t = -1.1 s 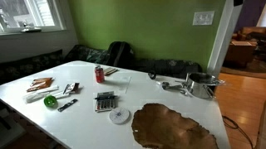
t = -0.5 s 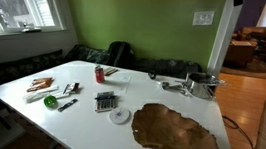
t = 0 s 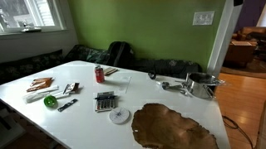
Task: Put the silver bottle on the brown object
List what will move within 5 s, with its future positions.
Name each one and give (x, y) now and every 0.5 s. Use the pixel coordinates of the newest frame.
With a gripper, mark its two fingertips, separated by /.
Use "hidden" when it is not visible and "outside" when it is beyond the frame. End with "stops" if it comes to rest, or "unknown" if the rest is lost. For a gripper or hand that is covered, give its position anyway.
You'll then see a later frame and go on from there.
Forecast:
gripper: outside/(239, 5) outside/(239, 5) outside/(236, 6) (232, 35)/(220, 41) (233, 48)/(221, 54) (214, 48)/(202, 52) (211, 70)/(199, 72) (208, 71)/(196, 72) (201, 67)/(189, 66) (195, 73)/(184, 72) (192, 77)/(184, 76)

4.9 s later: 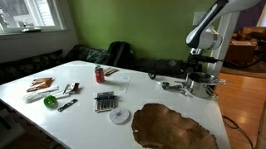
silver bottle: (187, 79) (186, 77) (187, 65) (180, 71) (172, 77) (173, 80) (172, 93) (169, 103) (167, 113) (166, 116) (161, 119)
gripper: (192, 76)/(183, 75) (190, 77)/(186, 77) (190, 67)/(185, 66) (186, 57)/(181, 57) (175, 77)/(172, 78) (176, 79)/(172, 79) (174, 91)/(171, 94) (173, 93)/(169, 97) (169, 111)/(166, 115) (167, 112)/(163, 117) (163, 116)/(159, 121)

